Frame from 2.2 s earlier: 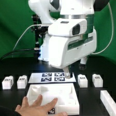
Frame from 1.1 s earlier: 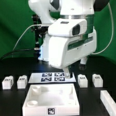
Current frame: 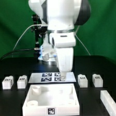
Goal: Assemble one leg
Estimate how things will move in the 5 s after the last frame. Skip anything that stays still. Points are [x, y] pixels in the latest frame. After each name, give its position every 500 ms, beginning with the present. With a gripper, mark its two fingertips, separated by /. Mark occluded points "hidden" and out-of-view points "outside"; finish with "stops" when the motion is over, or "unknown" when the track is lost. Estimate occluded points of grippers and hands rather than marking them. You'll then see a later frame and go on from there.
white square tabletop: [51, 100] [51, 100] [51, 100] [52, 100] [55, 101] [58, 102] [68, 105] [77, 107] [80, 107] stops
gripper: [62, 80]/[58, 73] [54, 87]/[52, 79] [51, 94]/[50, 85] [51, 92]/[50, 87] [50, 90]/[50, 89] [51, 90]/[50, 89] [68, 94]/[68, 93] [75, 95]/[74, 94] [75, 98]/[74, 92] [76, 100]/[73, 91] [75, 100]/[73, 91]

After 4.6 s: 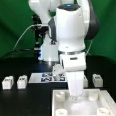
white table leg with tags: [98, 80] [98, 80] [98, 80] [98, 80] [98, 80] [98, 80] [98, 80] [98, 80] [98, 80] [99, 80] [100, 80]
gripper: [75, 100]/[73, 91] [75, 99]/[74, 90] [79, 82]/[84, 76] [92, 73]/[107, 69] [91, 75]/[109, 72] [90, 76]/[107, 74] [90, 76]/[107, 75] [91, 79]/[108, 79] [96, 80]/[112, 80] [95, 81]/[111, 81] [99, 81]/[107, 81]

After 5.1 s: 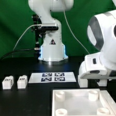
white table leg with tags: [101, 80] [100, 78] [100, 73] [100, 63] [101, 53] [102, 61] [102, 70] [102, 77] [102, 84] [102, 91] [104, 95]
gripper: [99, 81]/[107, 81] [99, 81]/[107, 81] [96, 68]/[104, 68] [100, 60]/[108, 59] [95, 47]/[106, 46] [97, 53]/[107, 51] [98, 63]/[108, 62] [97, 64]/[108, 63] [97, 75]/[108, 74] [97, 83]/[108, 82] [99, 87]/[110, 86]

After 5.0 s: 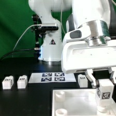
white table leg with tags: [104, 95] [105, 97] [105, 98] [102, 98] [102, 98] [101, 98] [100, 98] [100, 98] [100, 98] [100, 98] [101, 98]
gripper: [99, 87]/[110, 86] [101, 89]/[111, 88] [101, 90]/[111, 89] [96, 92]/[115, 90] [94, 92]/outside [93, 92]/outside [89, 88]/[112, 85] [89, 89]/[112, 85] [87, 91]/[110, 87] [93, 90]/[105, 89] [96, 88]/[107, 90]

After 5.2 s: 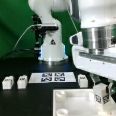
white table leg with tags: [102, 99] [104, 99] [104, 99] [104, 99] [104, 99] [104, 99] [104, 99] [104, 100] [104, 100] [105, 100] [106, 100]
gripper: [101, 89]/[109, 92] [106, 89]/[111, 93] [102, 87]/[115, 96] [94, 90]/[115, 94] [92, 92]/outside [99, 92]/[110, 93] [100, 91]/[104, 95] [99, 89]/[105, 98] [101, 89]/outside [95, 91]/outside [96, 91]/outside

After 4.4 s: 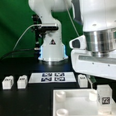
gripper: [97, 90]/outside [96, 91]/outside [103, 90]/[115, 91] [103, 90]/[109, 94] [106, 89]/[110, 95] [97, 91]/[115, 97] [92, 94]/outside [95, 95]/[114, 95] [97, 94]/[104, 97] [103, 92]/[104, 97] [97, 93]/[109, 101]

